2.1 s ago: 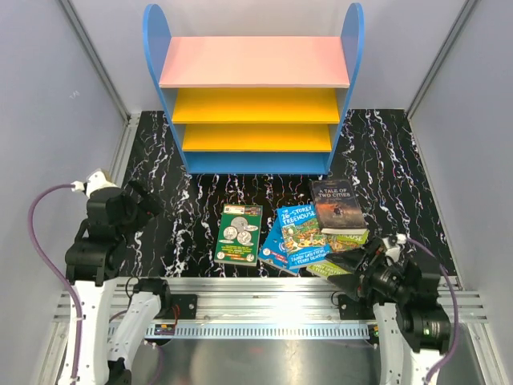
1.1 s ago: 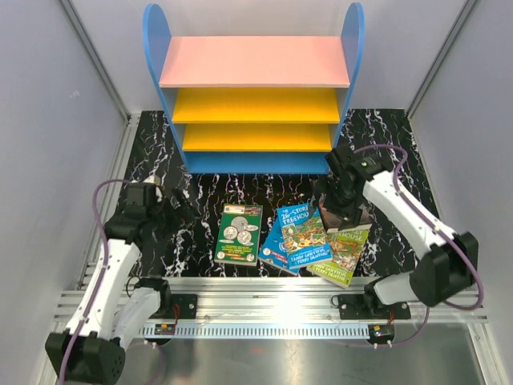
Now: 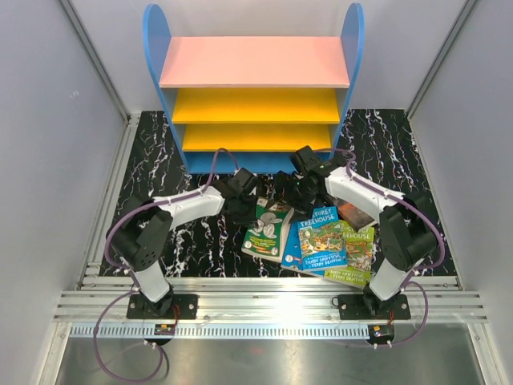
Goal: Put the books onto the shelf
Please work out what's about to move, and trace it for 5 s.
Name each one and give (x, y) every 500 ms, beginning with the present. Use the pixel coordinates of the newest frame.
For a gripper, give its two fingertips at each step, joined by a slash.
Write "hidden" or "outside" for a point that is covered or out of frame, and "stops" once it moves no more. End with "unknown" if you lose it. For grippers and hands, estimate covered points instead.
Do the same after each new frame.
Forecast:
dark green book with medals: (268, 229) (260, 237) (270, 185) (281, 166) (290, 159) (300, 151) (310, 140) (313, 136) stops
robot's left gripper: (252, 229)/(253, 229) (242, 232)/(245, 232) (248, 187)/(251, 186) (279, 164)/(282, 164) (289, 155)/(291, 154) (269, 155)/(271, 154) (281, 140)/(282, 138) (278, 140)/(293, 128) (257, 154)/(276, 147) (291, 234)/(309, 234) (300, 247)/(318, 246)
robot's right gripper: (268, 209)/(290, 221) (274, 216)/(297, 227) (295, 199)/(318, 212) (345, 216)/(368, 230) (352, 219)/(376, 233) (343, 216)/(370, 228) (340, 215)/(369, 225) (340, 215)/(369, 225) (339, 221)/(368, 231) (332, 237)/(359, 249) (327, 239)/(351, 253)

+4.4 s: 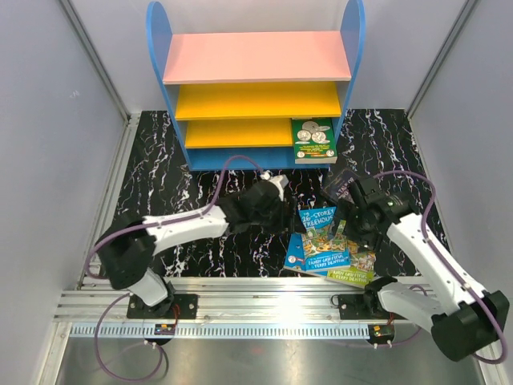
blue 26-Storey Treehouse book: (324, 239) (322, 239) (321, 239) (319, 237) (315, 234) (312, 231) (325, 187) (312, 159) (312, 157) (313, 153) (316, 143)
robot's left gripper: (286, 231)/(304, 230) (299, 247)/(317, 246) (300, 248)/(318, 246) (292, 251)/(307, 245) (293, 238)/(305, 228) (298, 232)/(301, 230) (311, 185)/(314, 183) (298, 159)/(300, 157) (299, 160)/(300, 157) (300, 154)/(302, 151) (303, 146)/(305, 143)
robot's right gripper: (331, 238)/(358, 249) (327, 239)/(351, 253) (332, 245)/(333, 245) (329, 236)/(332, 238) (321, 234)/(323, 237) (318, 232)/(323, 239) (327, 207)/(346, 225) (334, 212)/(355, 229) (335, 213)/(356, 231) (334, 214)/(334, 214) (321, 199)/(321, 199)

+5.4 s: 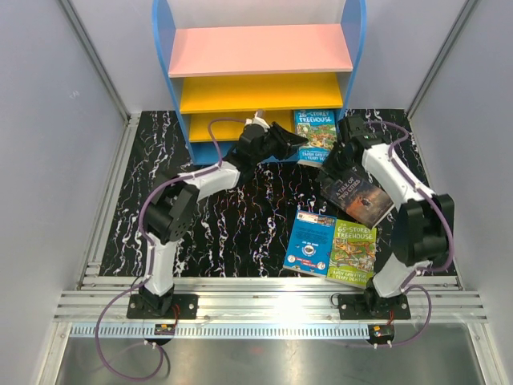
dark green book with medals: (315, 128) (313, 123) (311, 118) (311, 115) (311, 114) (311, 114) (306, 118) (303, 120) (299, 124) (296, 128) (293, 131)
blue 26-Storey Treehouse book: (316, 136) (301, 126) (294, 114) (296, 109) (300, 107) (304, 110) (298, 110) (296, 112) (293, 115) (288, 120) (285, 123)
blue, pink and yellow bookshelf: (261, 87) (259, 83) (258, 79) (259, 77) (259, 77) (258, 77) (251, 80) (247, 81) (243, 84) (238, 87) (236, 89)
robot's left gripper: (303, 143)/(305, 140) (292, 138)/(295, 132) (295, 129)/(298, 118) (292, 131)/(294, 125) (297, 124)/(297, 123) (298, 128)/(301, 113) (287, 137)/(291, 121) (281, 139)/(284, 122) (265, 155)/(272, 137) (255, 164)/(266, 150) (227, 206)/(241, 198)
robot's right gripper: (318, 180)/(318, 180) (314, 167)/(314, 167) (309, 147)/(309, 147) (308, 140)/(308, 140) (311, 140)/(311, 140) (314, 132)/(314, 132) (311, 134)/(311, 134) (315, 141)/(315, 141) (319, 170)/(319, 170) (318, 182)/(318, 182) (301, 183)/(301, 183)

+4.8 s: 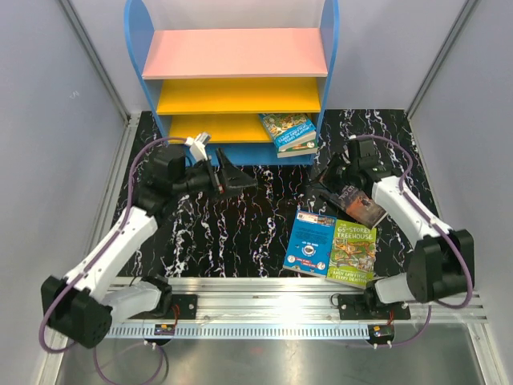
dark green book with medals: (293, 131) (293, 130) (292, 124) (290, 118) stops
blue 26-Storey Treehouse book: (285, 123) (285, 122) (282, 117) (279, 112) stops
lime 65-Storey Treehouse book: (352, 253) (352, 253) (352, 253) (352, 253) (352, 253) (352, 253) (364, 256) (385, 258) stops
robot's left gripper: (242, 191)/(255, 181) (213, 221)/(228, 213) (206, 232)/(224, 224) (212, 230)/(233, 222) (261, 250)/(284, 246) (289, 247)/(310, 242) (300, 234)/(316, 223) (311, 242)/(326, 236) (283, 258)/(307, 262) (263, 223)/(288, 228) (278, 218)/(300, 224)
robot's right gripper: (309, 185)/(309, 185) (292, 166)/(292, 166) (287, 148)/(287, 148) (309, 162)/(323, 178) (323, 234)/(340, 251) (322, 245)/(336, 257) (322, 256)/(323, 257) (315, 258)/(315, 258) (313, 256)/(313, 256) (319, 245)/(342, 261) (315, 247)/(334, 261)

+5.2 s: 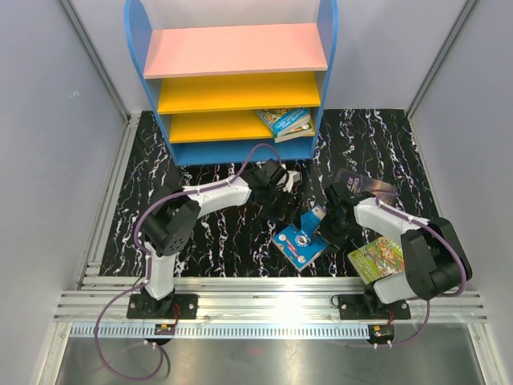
blue paperback with round emblem: (308, 237) (302, 233) (316, 231) (315, 225) (309, 224) (296, 186) (276, 133) (258, 153) (251, 147) (253, 134) (258, 121)
robot's left gripper: (279, 223)/(300, 229) (279, 230)/(298, 232) (287, 225)/(298, 217) (298, 227)/(302, 210) (304, 220)/(305, 216) (299, 193)/(299, 189) (266, 135)/(269, 133) (247, 164)/(249, 161) (240, 146)/(241, 142) (243, 138)/(244, 134) (248, 121)/(248, 118)
robot's right gripper: (313, 245)/(323, 253) (318, 241)/(318, 241) (325, 225)/(325, 225) (326, 208)/(326, 208) (321, 222)/(321, 222) (321, 209)/(336, 222) (337, 223)/(355, 238) (341, 232)/(359, 247) (346, 235)/(365, 249) stops

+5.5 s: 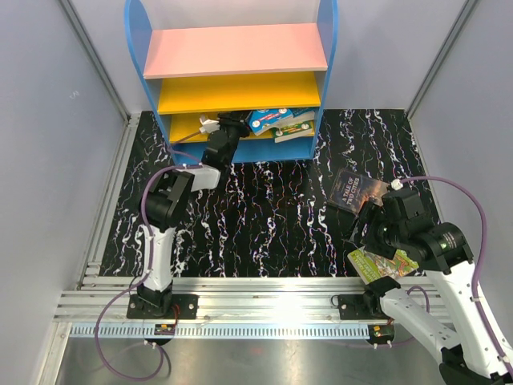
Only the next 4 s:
dark green book with medals: (289, 116) (289, 116) (287, 114) (295, 111) (298, 111) (298, 112) (296, 118) (293, 121) (293, 123)
blue 26-Storey Treehouse book: (289, 99) (289, 99) (288, 98) (296, 95) (299, 95) (299, 96) (296, 101) (293, 104) (293, 106)
blue paperback with round emblem: (263, 106) (255, 112) (275, 99) (289, 102) (286, 111) (282, 116) (278, 123) (277, 126) (277, 128)
blue, pink and yellow bookshelf: (236, 86) (236, 86) (234, 82) (243, 80) (246, 81) (245, 83) (241, 90) (239, 93) (239, 94)
robot's left gripper: (254, 107)/(253, 104) (248, 115)/(246, 112) (261, 98)/(260, 95) (286, 111)/(287, 96) (283, 120)/(286, 103) (281, 125)/(285, 106) (276, 132)/(280, 115) stops

